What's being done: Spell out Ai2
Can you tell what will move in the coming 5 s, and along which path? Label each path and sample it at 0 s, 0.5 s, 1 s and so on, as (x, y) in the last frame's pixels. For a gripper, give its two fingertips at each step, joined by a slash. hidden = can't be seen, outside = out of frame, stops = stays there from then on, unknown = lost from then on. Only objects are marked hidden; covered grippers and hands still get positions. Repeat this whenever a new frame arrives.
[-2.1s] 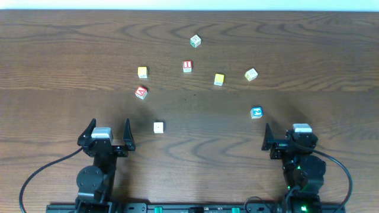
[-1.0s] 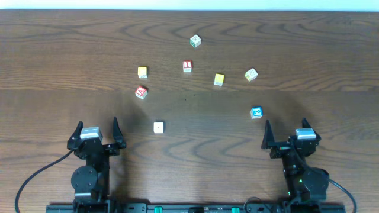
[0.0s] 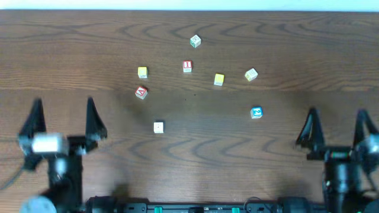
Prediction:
robot's left gripper: (39, 102)/(89, 100) (50, 15)/(98, 21) (102, 56)/(134, 59) (133, 59)/(161, 68) (154, 64)/(177, 74) (183, 62)/(205, 72) (176, 59)/(201, 63) (175, 68)/(200, 69) (182, 65)/(197, 65) (185, 65)/(194, 65) (185, 67)/(191, 67)
robot's right gripper: (312, 108)/(357, 110) (302, 49)/(345, 54) (268, 57)/(302, 60) (259, 57)/(291, 61) (261, 55)/(293, 62) (270, 59)/(302, 67) (270, 63)/(302, 70) (270, 64)/(303, 72) stops

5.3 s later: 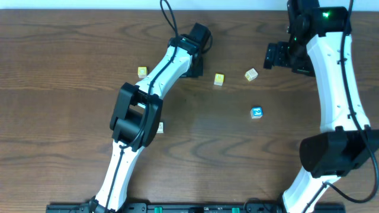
robot's left gripper: (184, 72)/(191, 72) (192, 84)/(199, 85) (193, 90)/(200, 90) (192, 93)/(199, 94) (188, 99)/(200, 101) (186, 100)/(201, 102) (173, 86)/(190, 90) (125, 110)/(153, 112) (135, 106)/(151, 91) (137, 101)/(146, 84) (139, 100)/(147, 85)

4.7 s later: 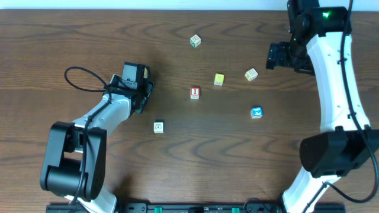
robot's left gripper: (139, 100)/(147, 84) (139, 100)/(146, 87) (139, 102)/(145, 93) (132, 108)/(144, 100) (127, 94)/(148, 95) (125, 95)/(138, 97) (128, 95)/(141, 97) (131, 95)/(140, 97) (145, 95)/(152, 95) (167, 83)/(174, 84) (175, 89)/(181, 91)

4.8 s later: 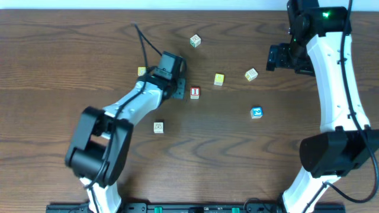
red letter A block: hidden hidden hidden (177, 92) (177, 92) (177, 92) (179, 93) (181, 93) (185, 93) stops
robot's left gripper: (172, 84)/(178, 85) (174, 91)/(180, 92) (173, 88)/(183, 90) (164, 84)/(172, 86) (153, 85)/(161, 88) (162, 86)/(170, 88) (167, 88)/(175, 90) (167, 91)/(175, 93) (170, 91)/(179, 92) stops

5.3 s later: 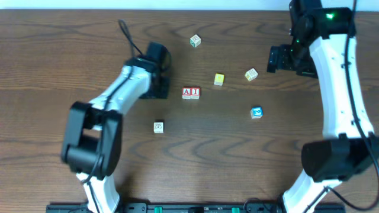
robot's left gripper: (152, 92)/(163, 93) (116, 89)/(146, 97) (118, 86)/(147, 94) stops
robot's right gripper: (274, 70)/(308, 75) (262, 100)/(296, 103) (250, 109)/(279, 113) (251, 113)/(278, 117) (253, 108)/(273, 122) (252, 102)/(257, 120) (254, 106)/(256, 113) (252, 106)/(257, 110) (233, 92)/(240, 93) (219, 86)/(226, 87) (214, 92)/(220, 92)

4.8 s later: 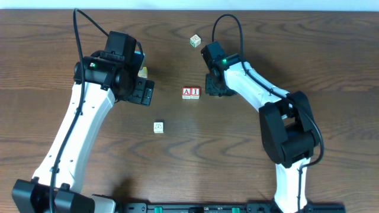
blue number 2 block: hidden (216, 93) (212, 93) (211, 95) (211, 95) (211, 95) (211, 95) (211, 95) (210, 94) (207, 94) (205, 93)
robot's right gripper: (217, 90)/(224, 91) (213, 93)/(219, 94) (208, 95)/(215, 96) (206, 91)/(217, 93) (219, 85)/(231, 87) (226, 95)/(232, 96) (224, 95)/(230, 96) (218, 94)/(227, 96) (217, 92)/(226, 94) (214, 92)/(225, 95) (213, 89)/(223, 92)

